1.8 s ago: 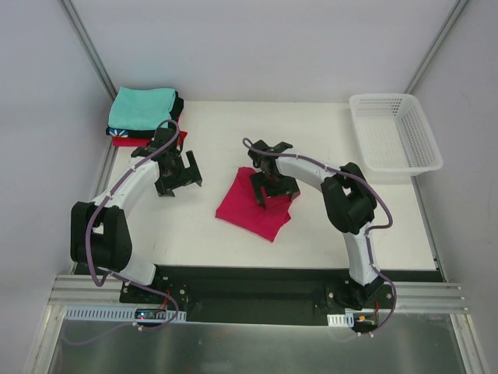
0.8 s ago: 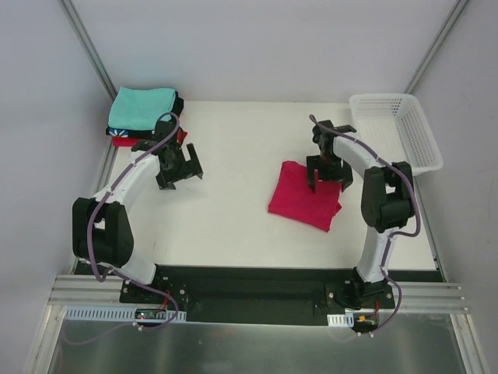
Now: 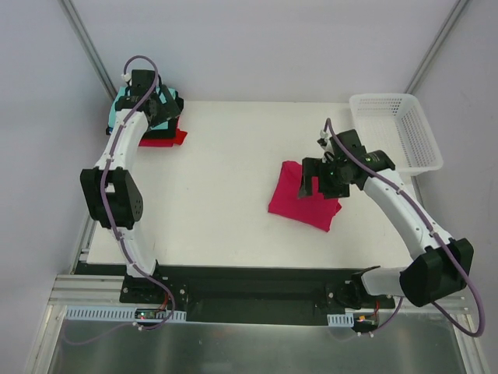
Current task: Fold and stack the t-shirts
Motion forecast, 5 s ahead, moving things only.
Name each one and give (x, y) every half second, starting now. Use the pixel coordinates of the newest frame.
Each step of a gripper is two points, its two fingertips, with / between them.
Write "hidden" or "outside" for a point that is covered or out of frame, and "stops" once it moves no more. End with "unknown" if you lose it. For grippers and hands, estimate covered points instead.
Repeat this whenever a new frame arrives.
stack of teal, black and red t-shirts: (146, 117) (146, 117) (146, 117) (146, 117) (156, 121) (167, 125) (180, 129) (193, 136) stops
robot's left gripper: (151, 127)/(175, 115) (136, 109)/(158, 97) (130, 104)/(150, 91) (139, 119)/(153, 101) (142, 122)/(154, 103) (156, 126)/(170, 108) (174, 132)/(189, 116) (189, 138)/(207, 123) (158, 104)/(181, 93) (131, 117)/(153, 106) (141, 113)/(164, 106)
robot's right gripper: (299, 196)/(324, 197) (293, 215)/(317, 214) (288, 217)/(311, 217) (288, 213)/(310, 213) (291, 214)/(314, 213) (291, 212)/(313, 211) (295, 216)/(317, 215) (297, 217)/(319, 216) (289, 213)/(311, 213) (270, 186)/(292, 186) (256, 155)/(277, 155)

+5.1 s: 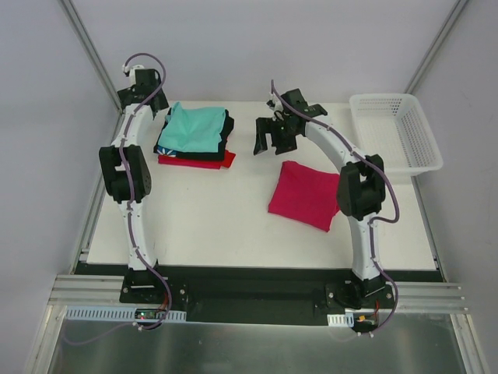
stack of teal, black and red t-shirts: (195, 137) (195, 137) (197, 138) (219, 147) (234, 154) stops
robot's left gripper: (133, 113)/(156, 105) (148, 116)/(148, 116) (168, 132)/(168, 132) (190, 149)/(190, 149) (191, 146)/(191, 146) (188, 113)/(189, 113) (212, 116)/(212, 116) (218, 135)/(218, 135) (209, 146)/(209, 145) (203, 130)/(204, 130) (229, 160)/(230, 160)
robot's right gripper: (256, 153)/(276, 153) (260, 166)/(280, 166) (260, 165)/(280, 165) (261, 162)/(281, 162) (267, 150)/(288, 152) (246, 133)/(259, 137) (244, 139)/(244, 139) (248, 156)/(248, 156) (253, 160)/(253, 160) (255, 156)/(255, 156) (256, 152)/(256, 152)

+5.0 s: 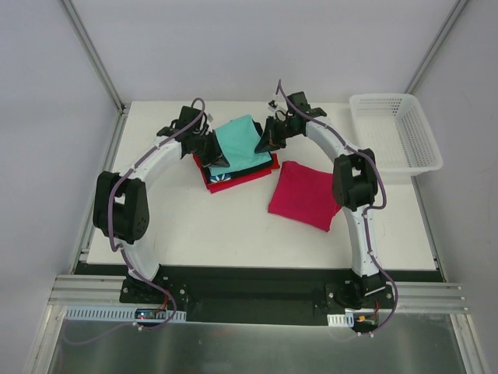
stack of teal, black and red t-shirts: (234, 154) (234, 154) (234, 154) (233, 155) (233, 156) (233, 156) (232, 157) (232, 158) (232, 161) (226, 180) (226, 188)
robot's left gripper: (229, 163)/(229, 163) (222, 175)/(222, 175) (219, 144)/(219, 144) (213, 174)/(213, 173) (208, 170)/(208, 170) (170, 168)/(171, 168) (178, 169)/(178, 169) (192, 168)/(192, 168) (198, 174)/(198, 174) (190, 185)/(190, 184) (184, 196)/(184, 196)
robot's right gripper: (256, 152)/(256, 152) (257, 148)/(257, 148) (256, 145)/(256, 145) (254, 141)/(254, 141) (254, 137)/(254, 137) (286, 142)/(286, 142) (273, 152)/(273, 152) (270, 157)/(270, 157) (264, 176)/(264, 176) (259, 202)/(259, 202) (260, 218)/(260, 218)

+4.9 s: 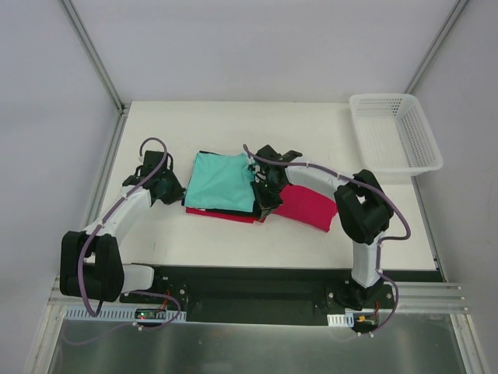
robot's left gripper: (184, 196)/(185, 195) (182, 194)/(182, 194) (219, 154)/(219, 154) (267, 166)/(274, 166) (273, 177)/(290, 181) (273, 188)/(288, 192) (276, 184)/(290, 186) (280, 184)/(291, 184) stops
robot's right gripper: (259, 218)/(259, 218) (277, 195)/(277, 195) (306, 183)/(331, 186) (316, 189)/(343, 194) (321, 198)/(348, 205) (332, 206)/(358, 215) (336, 205)/(361, 216) (332, 200)/(354, 212) (333, 199)/(351, 214) (328, 195)/(345, 211) (325, 186)/(339, 202)

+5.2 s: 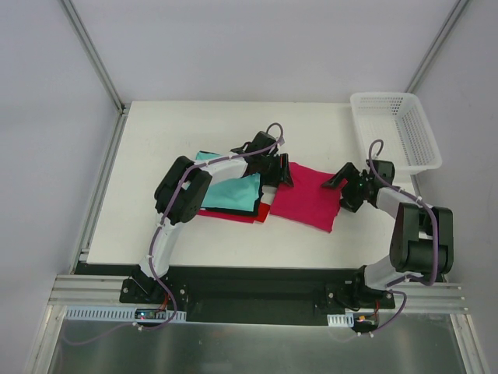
folded magenta t-shirt: (307, 196) (301, 198) (298, 199) (296, 199) (294, 199) (295, 197) (296, 184) (289, 171) (281, 159) (263, 155) (236, 159)
robot's left gripper: (282, 186)/(292, 185) (282, 187)/(291, 186) (282, 188)/(291, 186) (283, 189)/(291, 188) (285, 191)/(287, 191) (286, 189)/(287, 189) (290, 174)/(291, 173) (289, 161)/(289, 161) (274, 145)/(274, 144) (250, 144)/(251, 144) (218, 149)/(219, 148)
robot's right gripper: (322, 185)/(335, 201) (310, 189)/(324, 203) (308, 192)/(322, 205) (305, 195)/(313, 203) (306, 201)/(308, 203) (307, 197)/(309, 200) (310, 185)/(313, 187) (312, 168)/(314, 170) (301, 152)/(304, 154) (272, 152)/(275, 153) (247, 155)/(250, 156)

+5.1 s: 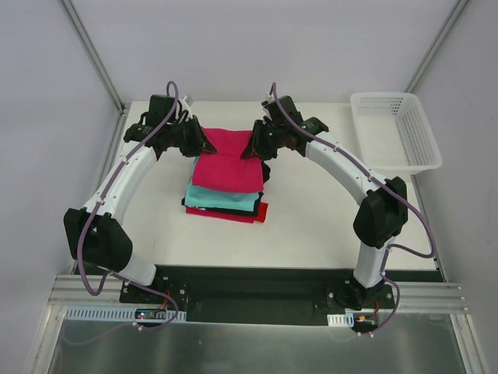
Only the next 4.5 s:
folded magenta t-shirt: (229, 161) (225, 164) (223, 165) (224, 169) (225, 172) (223, 172) (222, 170) (222, 172) stops
robot's left gripper: (214, 150)/(215, 149) (209, 154)/(210, 153) (209, 154)/(210, 154) (210, 154)/(211, 154) (210, 165)/(211, 164) (208, 165)/(209, 164) (207, 159)/(208, 159) (197, 168)/(217, 157) (192, 157)/(214, 148) (202, 144)/(212, 138)
robot's right gripper: (244, 157)/(247, 158) (239, 159)/(242, 160) (237, 161)/(240, 162) (239, 160)/(242, 161) (239, 166)/(242, 167) (237, 168)/(240, 169) (235, 166)/(238, 167) (230, 168)/(245, 172) (240, 152)/(264, 154) (245, 152)/(246, 152)

